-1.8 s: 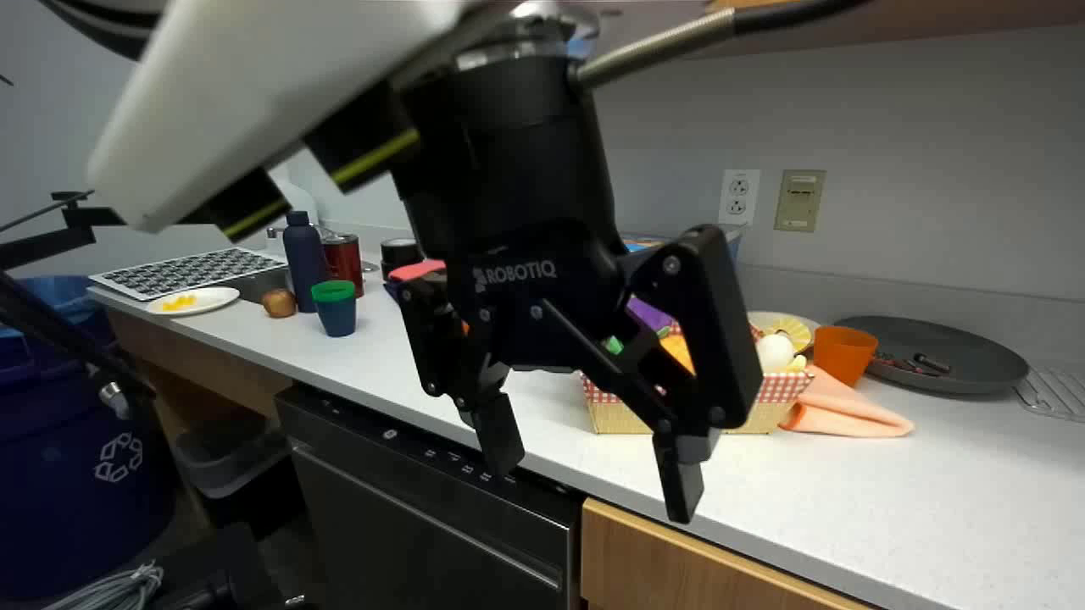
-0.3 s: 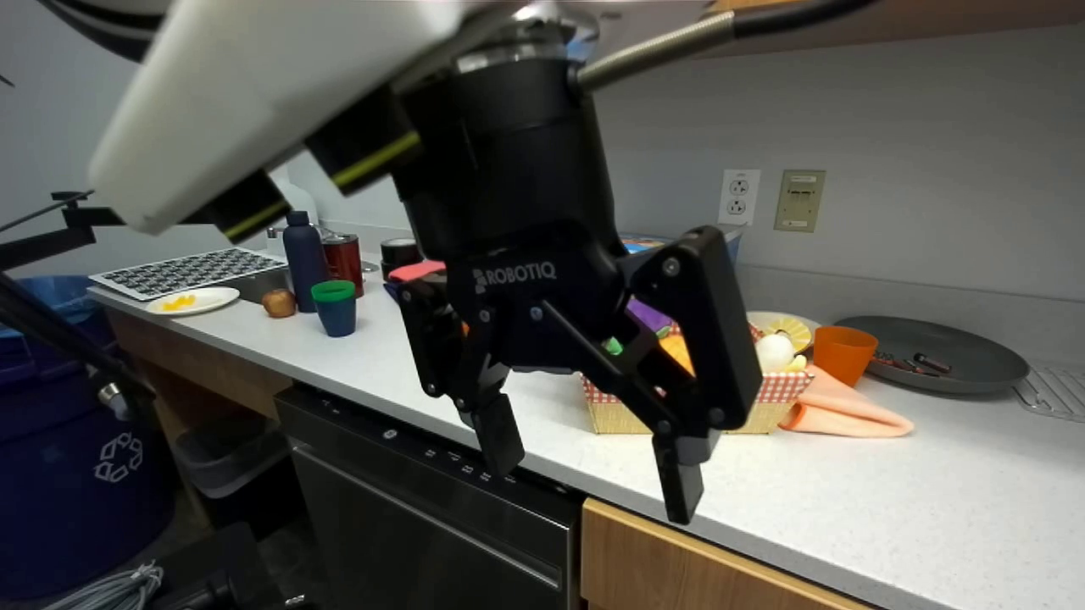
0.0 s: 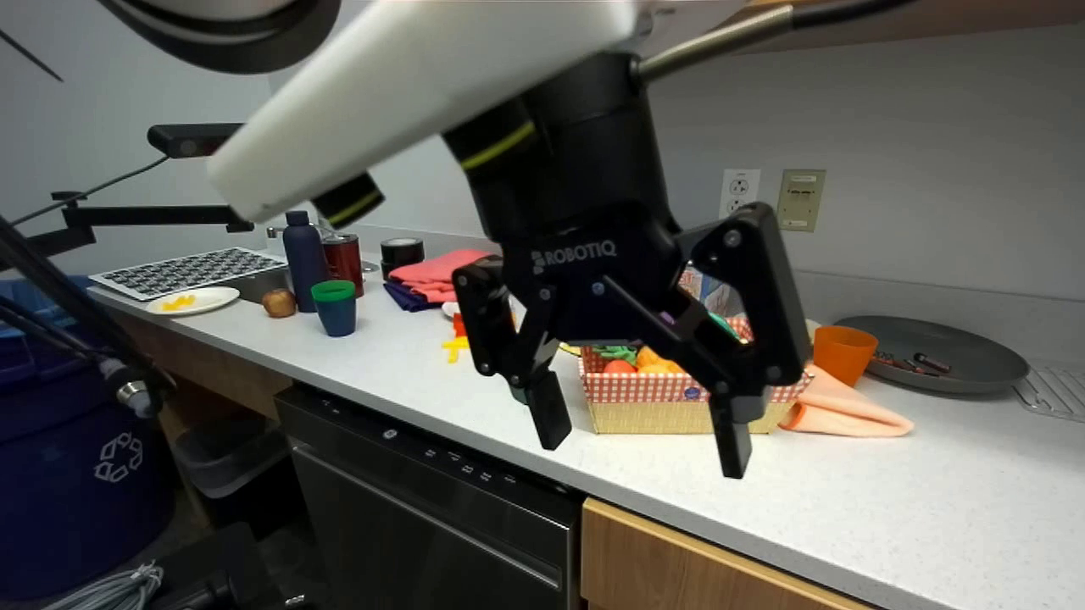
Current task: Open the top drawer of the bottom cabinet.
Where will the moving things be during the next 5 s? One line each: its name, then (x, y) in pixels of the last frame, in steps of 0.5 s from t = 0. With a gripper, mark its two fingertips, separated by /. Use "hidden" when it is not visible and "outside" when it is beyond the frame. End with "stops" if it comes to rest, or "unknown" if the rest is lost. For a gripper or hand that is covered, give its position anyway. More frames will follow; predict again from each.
gripper: (736, 466)/(566, 444) (765, 456)/(595, 436) (738, 525)/(609, 480) (742, 592)/(635, 526) (750, 598)/(642, 530) outside outside outside outside outside outside

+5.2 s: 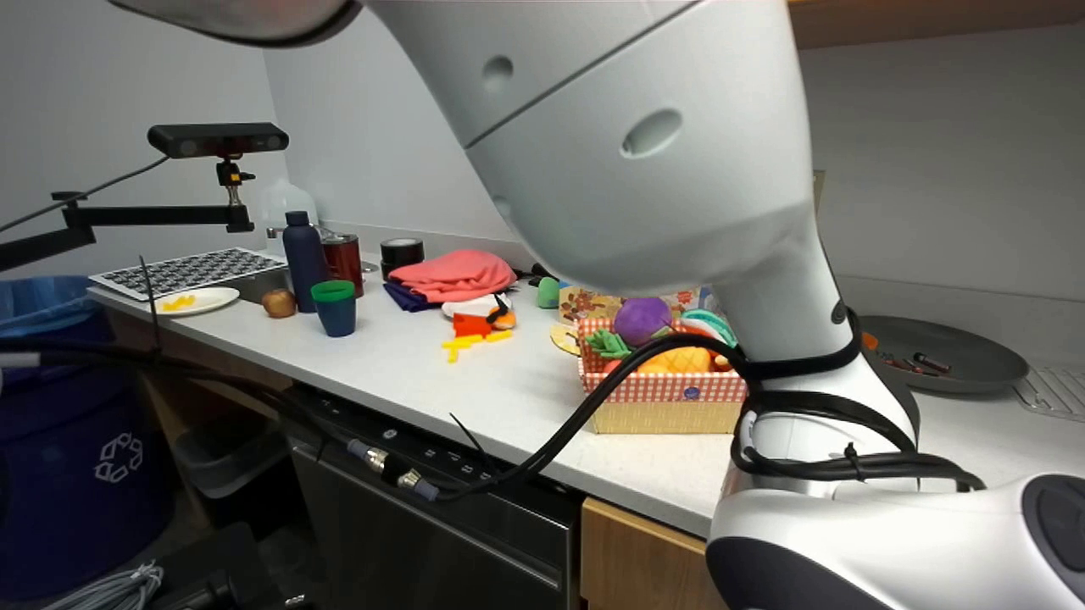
gripper: outside outside outside outside outside outside outside outside/(837, 585) outside/(796, 577) outside outside

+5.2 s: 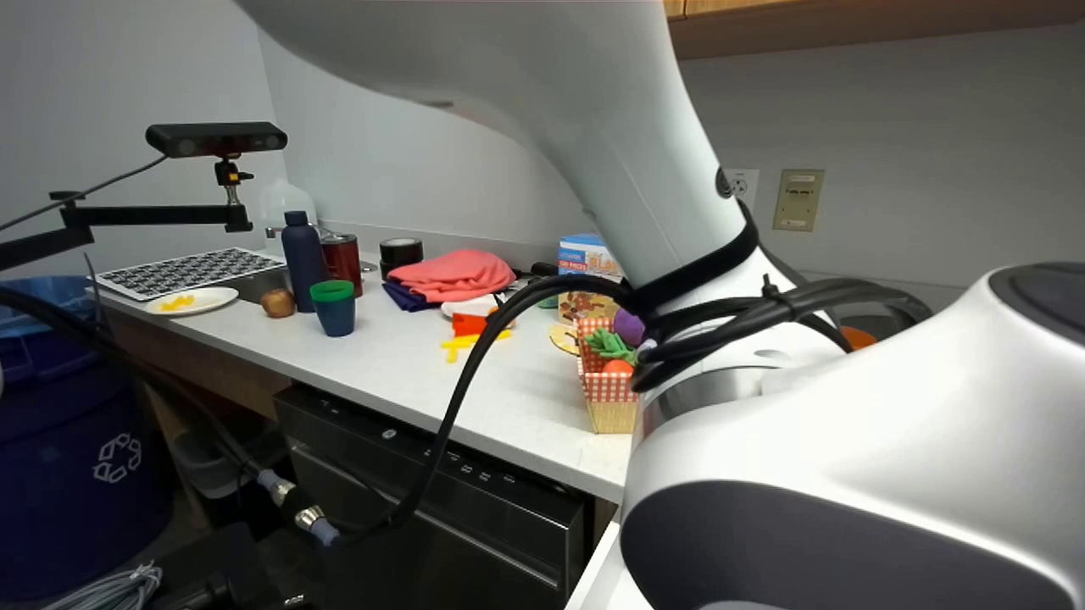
gripper: outside outside outside outside outside outside outside outside/(666, 587) (603, 532)/(538, 505) (575, 522)/(514, 495) (576, 526)/(515, 499)

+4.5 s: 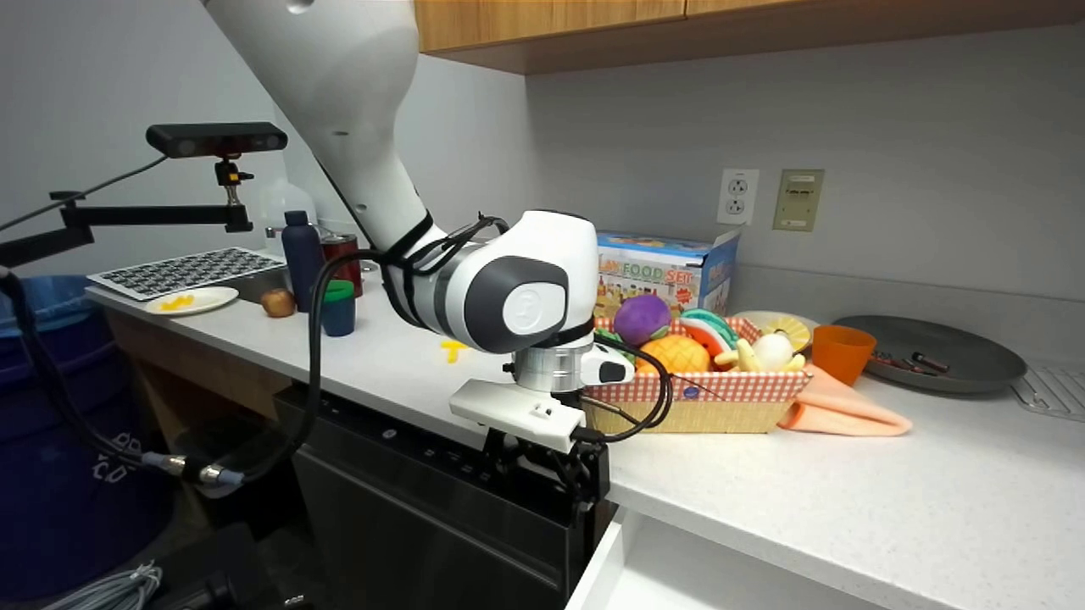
gripper: (575, 522)/(514, 495) (577, 528)/(516, 501) (624, 587)/(551, 549) outside/(577, 561) outside/(593, 569) outside outside outside outside outside outside

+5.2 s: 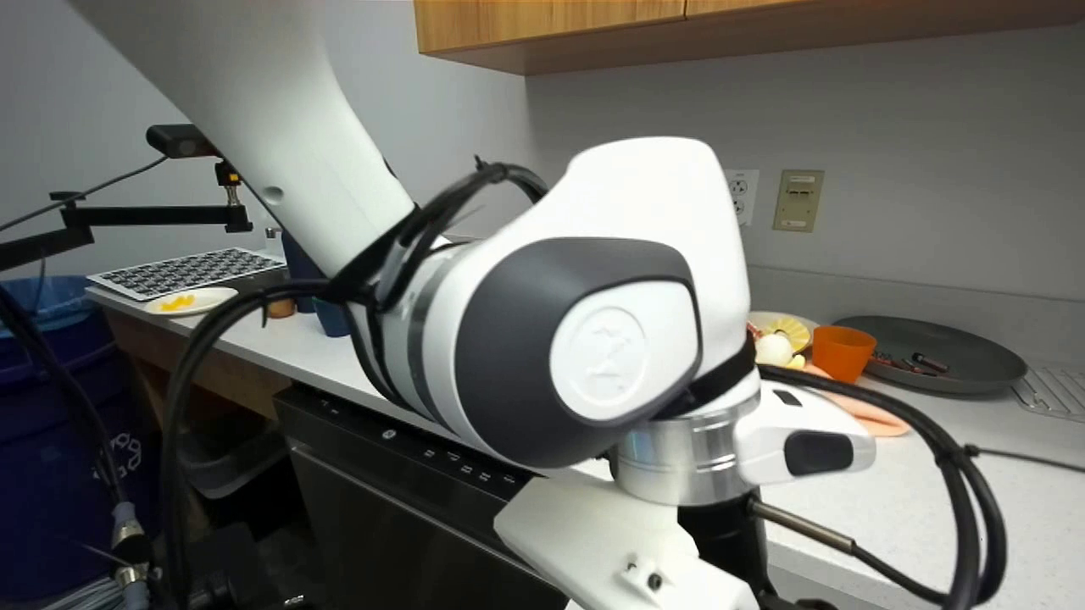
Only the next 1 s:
gripper: outside (749, 605)/(638, 546) (722, 567)/(618, 516)

